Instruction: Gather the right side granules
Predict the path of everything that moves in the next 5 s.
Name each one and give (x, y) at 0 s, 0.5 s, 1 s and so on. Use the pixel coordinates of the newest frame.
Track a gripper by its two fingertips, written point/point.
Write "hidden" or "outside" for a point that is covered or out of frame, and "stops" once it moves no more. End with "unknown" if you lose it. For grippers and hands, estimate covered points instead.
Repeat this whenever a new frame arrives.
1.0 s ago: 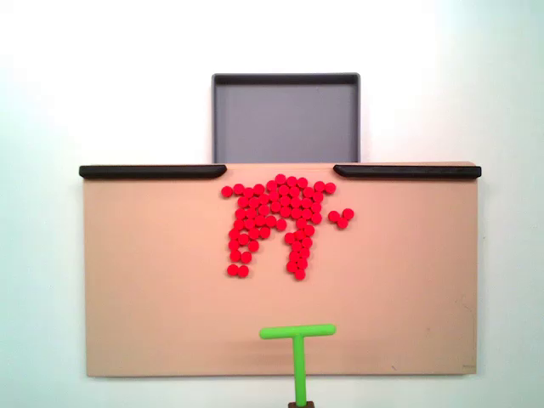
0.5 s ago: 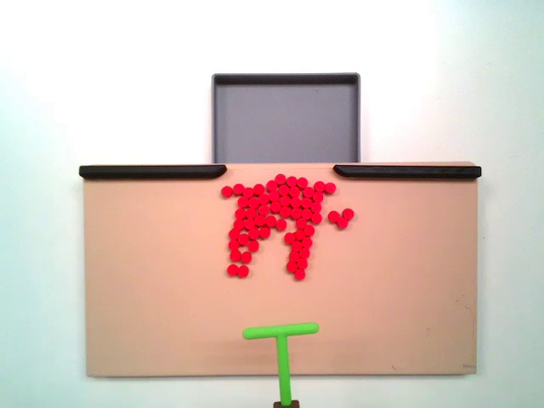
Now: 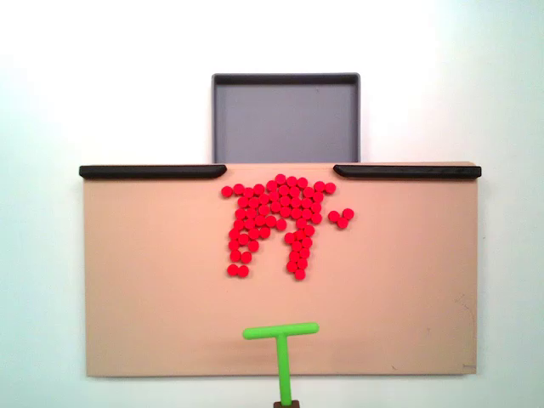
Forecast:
green T-shaped pusher with brown handle: (283, 366) (283, 366) (283, 366) (283, 366) (299, 370) (346, 393) (404, 372) (426, 327) (432, 288) (426, 260) (415, 247)
black robot gripper: outside outside outside outside outside outside (448, 387)/(472, 354) (449, 360)/(468, 326) (457, 318)/(472, 282) (450, 288)/(464, 252) (439, 275)/(453, 239)

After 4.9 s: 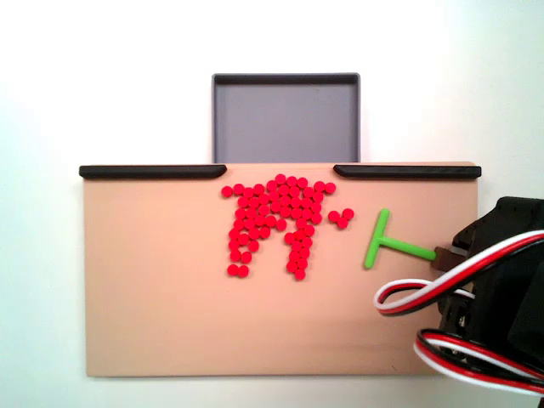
green T-shaped pusher with brown handle: (416, 250) (414, 234) (400, 228) (386, 225) (372, 223) (358, 220) (372, 223) (386, 226) (365, 274) (315, 326) (290, 351)
black robot gripper: (439, 278)/(453, 242) (439, 262)/(451, 226) (424, 254)/(436, 218) (409, 251)/(420, 215) (395, 248)/(405, 212) (380, 245)/(389, 209) (397, 249)/(407, 213) (413, 252)/(425, 216) (368, 320)/(405, 299) (299, 379)/(346, 374) (267, 403)/(314, 403)

